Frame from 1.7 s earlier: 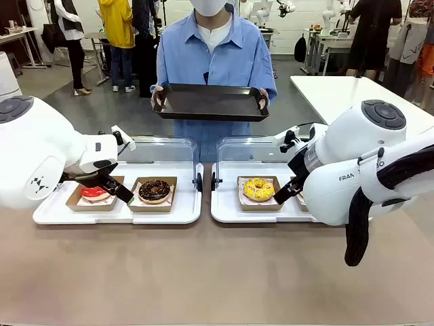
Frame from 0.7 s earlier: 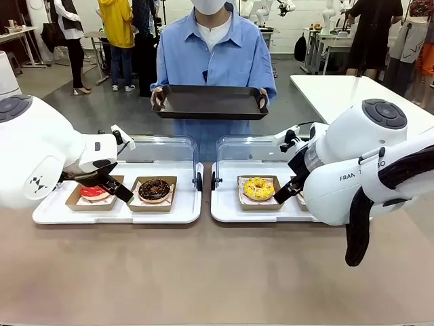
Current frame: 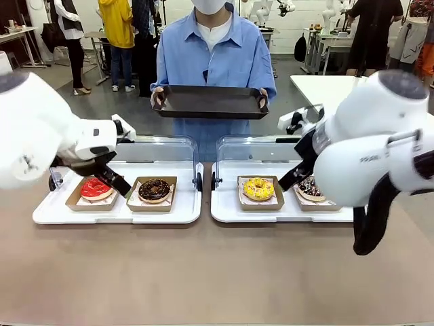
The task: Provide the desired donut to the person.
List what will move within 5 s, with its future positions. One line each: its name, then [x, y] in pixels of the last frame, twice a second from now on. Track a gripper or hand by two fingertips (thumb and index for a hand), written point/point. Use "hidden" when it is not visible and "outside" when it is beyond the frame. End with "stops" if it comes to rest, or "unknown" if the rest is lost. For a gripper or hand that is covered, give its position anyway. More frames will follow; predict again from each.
hand on the left: [163, 90]/[159, 102] [163, 90]/[160, 102] [163, 90]/[160, 103] [162, 91]/[160, 103] [162, 91]/[159, 104] [162, 92]/[160, 104] [163, 91]/[160, 104] [161, 90]/[159, 104] [151, 83]/[148, 98] [145, 79]/[139, 91] [148, 89]/[144, 106]
robot's left gripper: [129, 196]/[107, 181] [110, 164]/[88, 144] [94, 148]/[70, 125] [100, 148]/[78, 129] [71, 124]/[74, 121] [21, 97]/[45, 96] outside/[27, 97] outside/[18, 106] outside/[11, 106] stops
robot's right gripper: [305, 176]/[281, 190] [328, 147]/[301, 164] [342, 135]/[314, 157] [337, 140]/[312, 160] [346, 140]/[356, 151] [377, 134]/[412, 150] [384, 132]/[414, 146] [389, 134]/[416, 146] [387, 133]/[412, 144] stops

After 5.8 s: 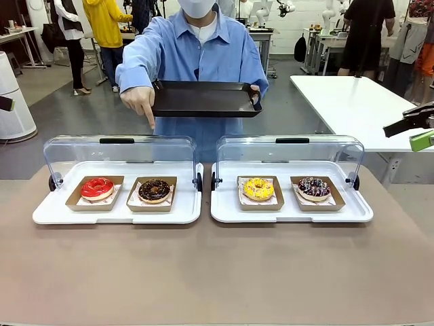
black serving tray: [205, 99] [207, 99] [210, 100] [212, 101] stops
hand on the right: [252, 86]/[254, 100] [255, 86]/[258, 99] [258, 87]/[261, 100] [260, 88]/[263, 101] stops
robot's left gripper: outside/[12, 106] outside/[15, 111] [41, 164]/[67, 142] [75, 193]/[97, 173] [79, 196]/[101, 176] [80, 197]/[102, 177] [106, 208]/[122, 184] [118, 209]/[131, 185] [123, 207]/[135, 184] [123, 211]/[134, 189] [126, 212]/[137, 191]

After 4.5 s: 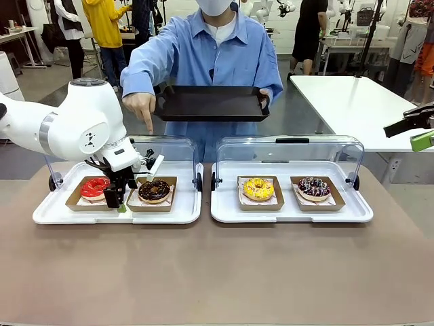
chocolate sprinkle donut in cardboard box: [153, 193] [153, 193] [154, 193] [154, 193] [155, 192] [155, 191] [152, 194] [148, 183] [154, 137] [160, 117] [161, 116]
black serving tray: [212, 103] [212, 104] [212, 104] [212, 104] [212, 104] [212, 105] [212, 106] [212, 105] [210, 105] [210, 105] [202, 116]
hand on the left: [152, 111]/[151, 134] [151, 112]/[151, 134] [151, 112]/[151, 134] [151, 112]/[150, 135] [151, 113]/[149, 135] [151, 91]/[154, 105] [165, 90]/[160, 105] [168, 92]/[160, 103] [167, 94]/[158, 104] [164, 93]/[155, 103] [152, 100]/[143, 112]
hand on the right: [260, 90]/[263, 104] [259, 90]/[262, 103] [259, 90]/[262, 103] [259, 90]/[262, 103] [259, 90]/[262, 103] [260, 92]/[263, 105] [261, 95]/[263, 107] [261, 94]/[263, 107] [259, 94]/[262, 106] [258, 93]/[262, 106] [258, 103]/[263, 118]
robot's left gripper: [123, 211]/[134, 189] [126, 212]/[137, 191] [128, 216]/[138, 195] [134, 210]/[137, 205] [134, 211]/[136, 206] [135, 207]/[136, 207] [132, 207]/[132, 207] [120, 197]/[120, 197] [121, 147]/[122, 147] [131, 125]/[132, 125] [132, 124]/[132, 124]

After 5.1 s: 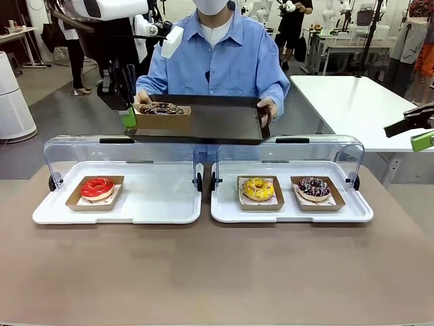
chocolate sprinkle donut in cardboard box: [161, 115] [161, 112] [163, 98] [162, 91] [159, 107] [160, 111] [159, 115] [159, 117] [159, 117] [155, 117] [158, 110]
black serving tray: [200, 119] [200, 128] [199, 126] [199, 124] [198, 122] [197, 121] [196, 121] [197, 121] [197, 120] [194, 120] [196, 113]
hand on the left: [150, 102]/[141, 114] [145, 106]/[138, 122] [146, 107]/[138, 122] [148, 109]/[137, 120] [144, 104]/[136, 120] [146, 103]/[137, 120] [146, 104]/[137, 120] [146, 104]/[137, 119] [146, 104]/[136, 117] [140, 103]/[131, 116] [142, 97]/[133, 110]
hand on the right: [258, 105]/[264, 121] [259, 112]/[266, 128] [258, 111]/[266, 126] [257, 110]/[266, 124] [256, 109]/[264, 122] [256, 108]/[264, 121] [255, 108]/[263, 121] [255, 107]/[263, 121] [255, 106]/[263, 120] [251, 104]/[259, 118] [252, 98]/[260, 112]
robot's left gripper: [132, 124]/[132, 124] [132, 124]/[132, 124] [139, 105]/[139, 104] [137, 100]/[137, 99] [135, 112]/[135, 112] [136, 118]/[137, 118] [133, 125]/[141, 113] [132, 126]/[141, 111] [131, 125]/[141, 109] [127, 122]/[138, 106] [89, 135]/[106, 115]

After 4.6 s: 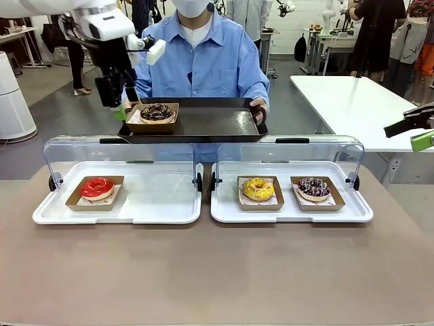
chocolate sprinkle donut in cardboard box: [154, 117] [159, 108] [164, 99] [172, 100] [180, 107] [180, 107] [181, 107] [182, 107] [182, 107] [180, 106] [177, 104]
black serving tray: [193, 120] [197, 111] [201, 103] [206, 104] [213, 110] [213, 110] [213, 109] [215, 110] [215, 110] [214, 109] [212, 107]
hand on the left: [138, 103]/[130, 115] [143, 95]/[134, 109] [147, 88]/[139, 102] [157, 91]/[149, 102] [167, 97]/[161, 107] [168, 97]/[161, 107] [168, 97]/[161, 107] [169, 98]/[161, 108] [152, 87]/[151, 100] [109, 89]/[97, 98] [86, 107]/[73, 122]
hand on the right: [250, 104]/[258, 118] [253, 97]/[261, 111] [255, 90]/[263, 103] [258, 92]/[264, 105] [260, 97]/[263, 110] [260, 96]/[263, 109] [260, 96]/[263, 109] [262, 97]/[265, 109] [262, 97]/[266, 109] [262, 96]/[265, 108] [259, 94]/[263, 106]
robot's left gripper: [123, 120]/[135, 103] [80, 142]/[98, 121] [63, 151]/[82, 127] [68, 142]/[86, 119] [10, 90]/[30, 69] outside/[3, 94] outside outside stops

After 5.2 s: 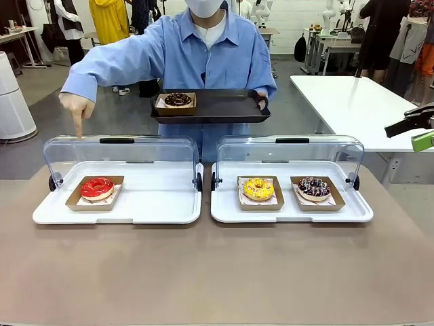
chocolate sprinkle donut in cardboard box: [176, 103] [171, 105] [166, 105] [167, 105] [172, 105] [176, 105] stops
black serving tray: [211, 106] [205, 107] [200, 107] [202, 107] [206, 108] [210, 109] stops
hand on the left: [87, 117]/[79, 138] [76, 118]/[70, 139] [73, 116]/[67, 138] [77, 113]/[72, 136] [81, 112]/[76, 135] [85, 111]/[80, 133] [86, 111]/[82, 132] stops
hand on the right: [258, 93]/[262, 105] [252, 94]/[256, 107] [248, 93]/[252, 105] [251, 94]/[254, 106] [256, 95]/[259, 107] [261, 96]/[264, 108] stops
robot's left gripper: outside outside outside/[16, 80] [7, 147]/[34, 128] [36, 176]/[59, 155] [43, 182]/[64, 159] [43, 184]/[64, 162] [44, 194]/[65, 171] [52, 208]/[70, 185] [53, 215]/[70, 192] [56, 217]/[73, 194]

